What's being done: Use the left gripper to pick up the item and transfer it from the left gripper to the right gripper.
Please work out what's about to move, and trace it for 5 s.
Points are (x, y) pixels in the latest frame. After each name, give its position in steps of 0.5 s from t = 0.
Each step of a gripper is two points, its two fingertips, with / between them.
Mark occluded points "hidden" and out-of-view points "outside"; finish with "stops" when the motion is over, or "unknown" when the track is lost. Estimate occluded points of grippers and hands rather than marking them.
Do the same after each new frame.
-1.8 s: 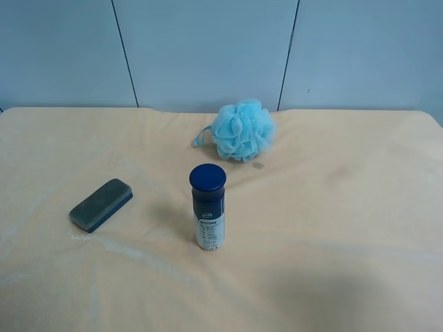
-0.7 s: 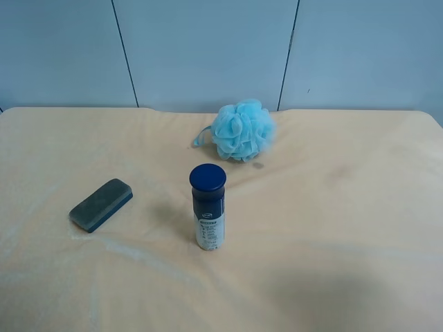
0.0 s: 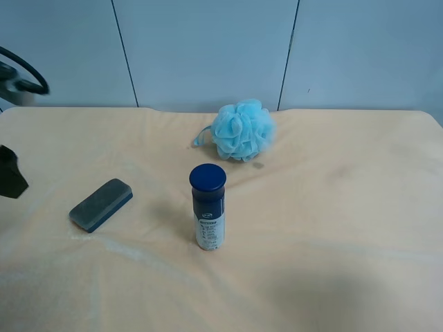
dark gray and blue board eraser: (101, 205) (101, 205) (101, 205) (101, 205) (100, 204) (96, 201) (81, 176) (100, 153) (127, 132) (139, 123) (143, 123)
left gripper: (24, 191)/(1, 160) (69, 208)/(45, 182) (105, 222)/(78, 199) (109, 225)/(81, 203) (107, 219)/(87, 203) (106, 213)/(87, 197) (87, 191)/(71, 171) (100, 170)/(86, 145) (119, 150)/(108, 120) (128, 142)/(119, 108) (130, 142)/(123, 104)

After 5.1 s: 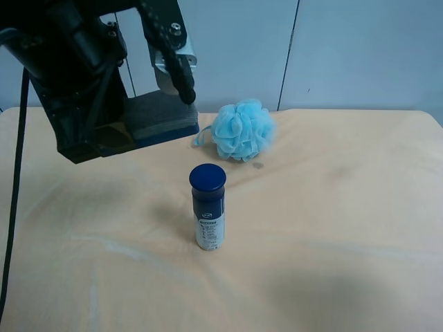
dark gray and blue board eraser: (143, 123) (132, 112) (127, 107) (127, 107) (127, 107) (127, 108) (127, 110) (130, 112) (132, 113) (134, 113) (138, 113)
left gripper: (130, 142)/(124, 104) (118, 135)/(113, 93) (112, 131)/(108, 89) (112, 131)/(108, 89) (112, 131)/(108, 89) (112, 131)/(108, 89) (112, 131)/(108, 90) (113, 145)/(105, 81) (54, 148)/(54, 62) outside outside
right gripper: outside (442, 40)/(390, 109) (357, 35)/(336, 106) (235, 31)/(250, 100) (165, 53)/(194, 117) (134, 94)/(166, 139) (132, 117)/(152, 139) (137, 122)/(149, 136) (138, 122)/(150, 136) (139, 123)/(152, 136) (142, 123)/(154, 136)

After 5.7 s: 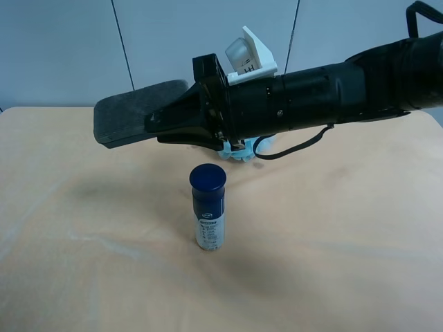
dark gray and blue board eraser: (144, 113) (151, 110) (184, 105) (233, 117) (266, 143) (295, 168) (303, 187) (308, 207) stops
right gripper: (145, 123)/(158, 135) (152, 119)/(164, 131) (185, 113)/(195, 125) (233, 123)/(243, 134) (267, 149)/(277, 157) (294, 170)/(308, 179) (298, 163)/(329, 174) (305, 149)/(352, 160) (379, 107)/(442, 121) outside outside

